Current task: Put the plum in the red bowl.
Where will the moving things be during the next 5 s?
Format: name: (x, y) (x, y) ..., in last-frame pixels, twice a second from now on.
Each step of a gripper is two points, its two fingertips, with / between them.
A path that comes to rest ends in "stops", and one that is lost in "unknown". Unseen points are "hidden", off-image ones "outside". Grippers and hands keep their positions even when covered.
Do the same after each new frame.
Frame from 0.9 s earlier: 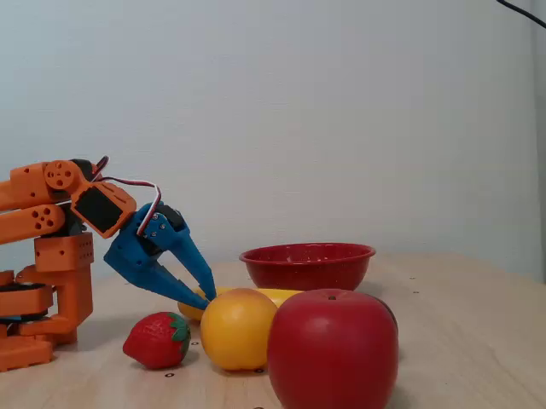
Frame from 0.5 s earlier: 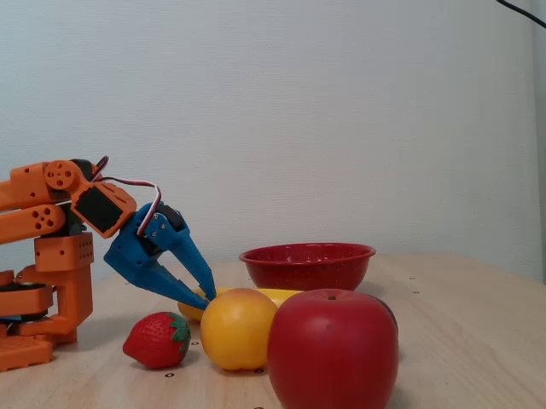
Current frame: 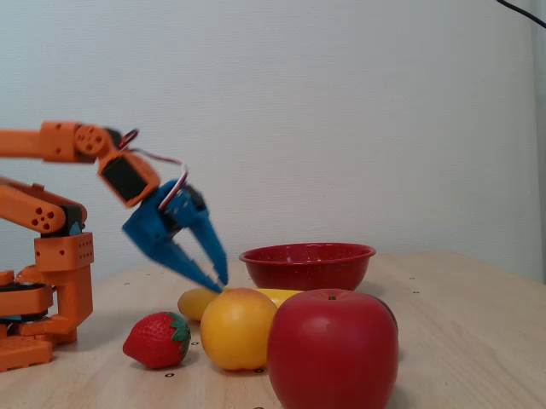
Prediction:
dark purple plum: (365, 326) (365, 326) (365, 326) (365, 326) (365, 326) (365, 326) (365, 326) (366, 326) (357, 267) (348, 208) (339, 148)
blue robot gripper: (221, 291)/(226, 284) (258, 237)/(265, 230) (279, 263)/(319, 252) (299, 289)/(373, 274) (311, 317)/(415, 302) (315, 334)/(422, 320) (312, 340)/(417, 331) (322, 341)/(410, 338) (322, 287)/(399, 273) (321, 233)/(388, 208) (321, 179)/(377, 142)

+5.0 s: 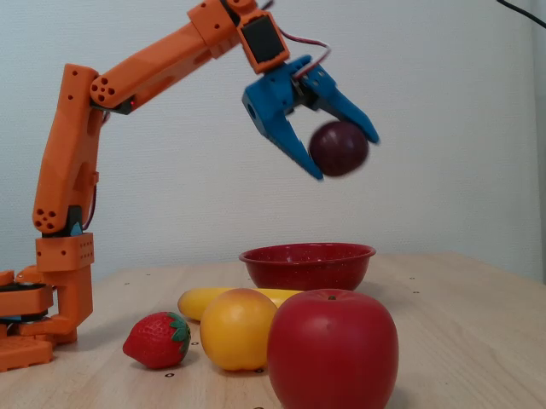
dark purple plum: (339, 148) (292, 161) (304, 222) (327, 268) (293, 273) (300, 273) stops
blue robot gripper: (321, 179)/(377, 142) (278, 183)/(319, 155) (288, 229)/(330, 204) (293, 218)/(331, 193) (294, 167)/(299, 162) (240, 136)/(245, 129) (185, 156)/(188, 148) (195, 221)/(197, 213) (228, 275)/(230, 267) (215, 303)/(217, 295) (211, 308)/(213, 300)

